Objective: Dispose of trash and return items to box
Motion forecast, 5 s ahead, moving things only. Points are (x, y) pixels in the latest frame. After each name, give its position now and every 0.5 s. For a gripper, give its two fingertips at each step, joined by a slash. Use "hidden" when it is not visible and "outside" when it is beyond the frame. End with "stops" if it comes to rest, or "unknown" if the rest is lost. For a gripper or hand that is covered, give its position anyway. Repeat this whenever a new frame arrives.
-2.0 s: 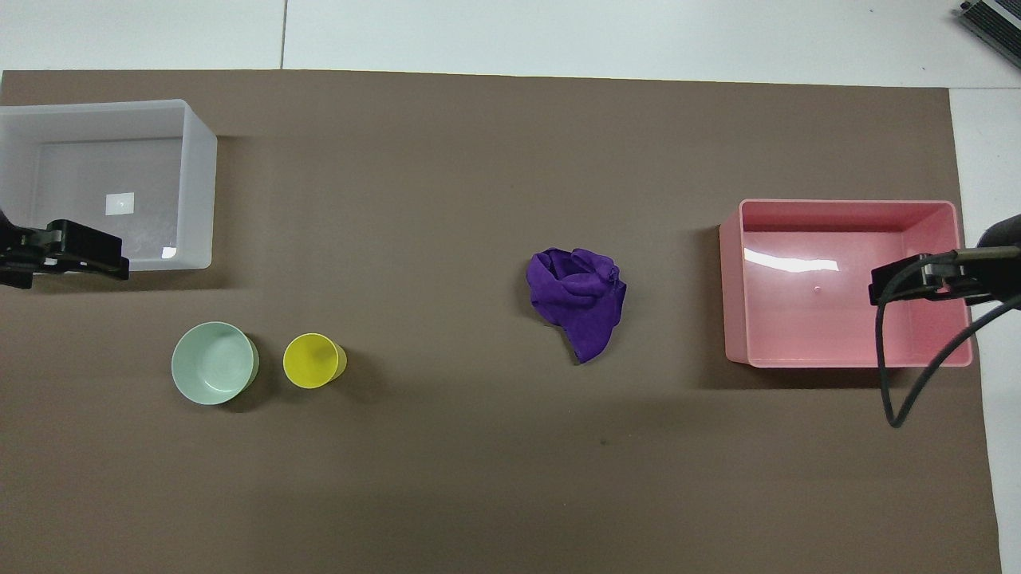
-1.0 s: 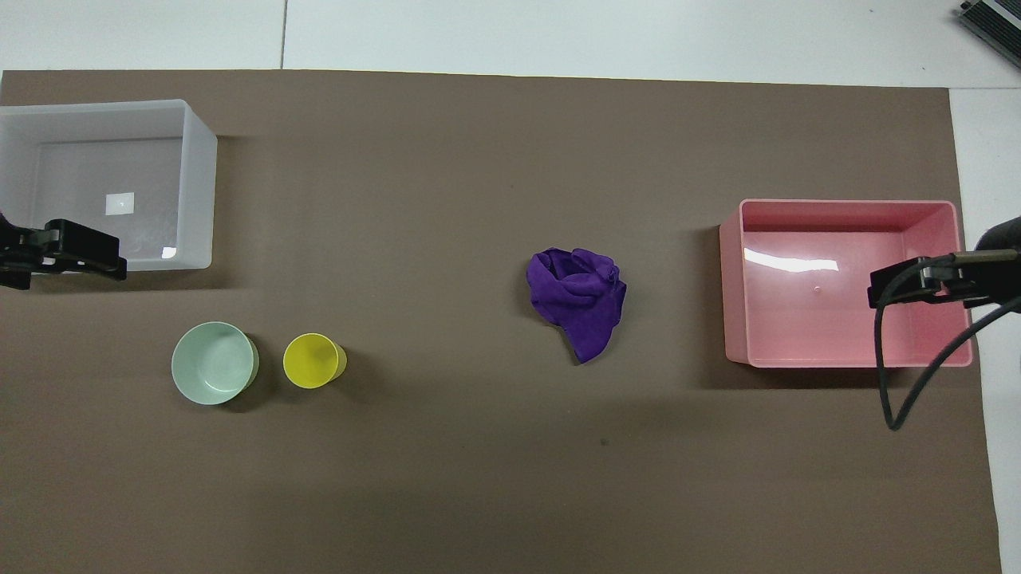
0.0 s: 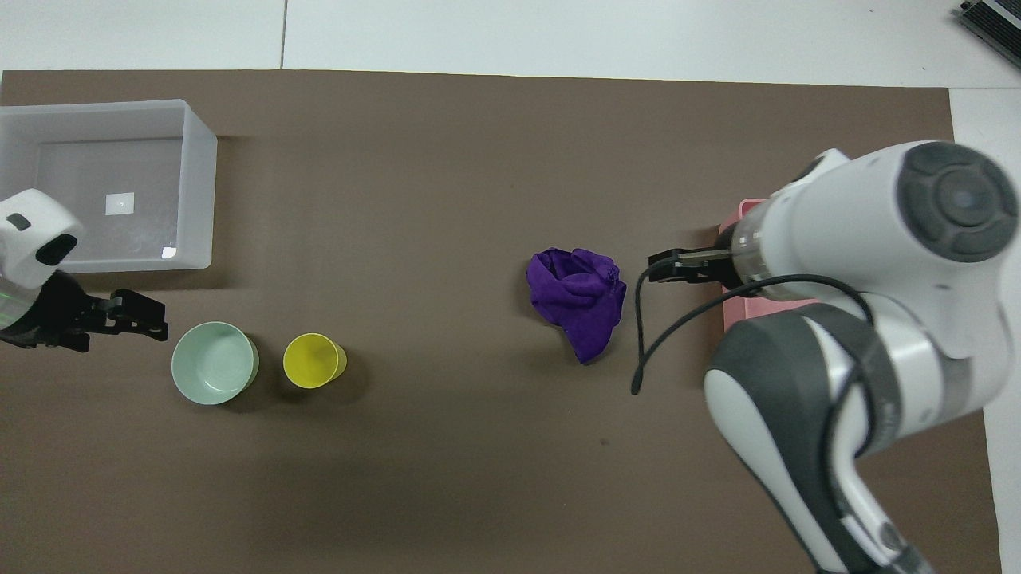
mint green bowl: (215, 364) (215, 364) (215, 365) (206, 366) (123, 321) (80, 223) (84, 184) (99, 201) (108, 204) stops
crumpled purple cloth: (577, 298) (577, 298) (577, 298) (578, 298) (583, 295) (607, 292) (690, 294) (857, 288) (857, 298) (828, 301) (823, 300)
robot's left gripper: (158, 332)/(85, 343) (188, 364)/(133, 369) (205, 371)/(163, 375) (192, 371)/(190, 371) (98, 331)/(97, 332) (59, 235)/(57, 235) (65, 200)/(63, 200) (81, 215)/(75, 217) (79, 188)/(31, 199) (78, 243)/(22, 249) (251, 325)/(189, 329)
robot's right gripper: (740, 271)/(668, 273) (637, 258)/(578, 262) (605, 272)/(551, 277) (596, 286)/(571, 287) (594, 283)/(591, 283) (613, 268)/(610, 268) (716, 263)/(711, 263) (894, 256)/(889, 256) (879, 275)/(876, 275) (859, 275)/(834, 274) (848, 271)/(782, 265)

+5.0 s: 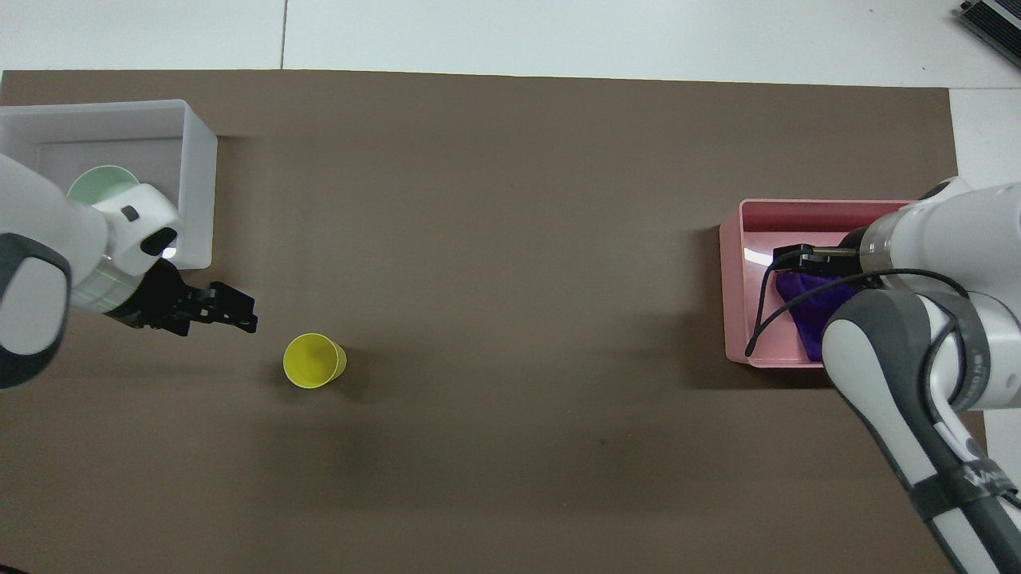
yellow cup: (314, 360) (314, 360) (309, 351) (214, 289) (66, 249) (48, 196) (86, 187) (101, 191) stops
robot's left gripper: (249, 324)/(188, 328) (309, 364)/(257, 364) (301, 358)/(298, 358) (212, 300)/(210, 301) (41, 266)/(38, 267) (27, 204)/(25, 206) (77, 205)/(74, 207) (70, 169)/(24, 193) (72, 212)/(1, 234) (119, 263)/(33, 280) (98, 289)/(5, 300)
robot's right gripper: (848, 271)/(782, 265) (928, 277)/(844, 267) outside/(928, 285) (1014, 301)/(918, 288) (1008, 303)/(913, 293) (1016, 307)/(923, 299) stops

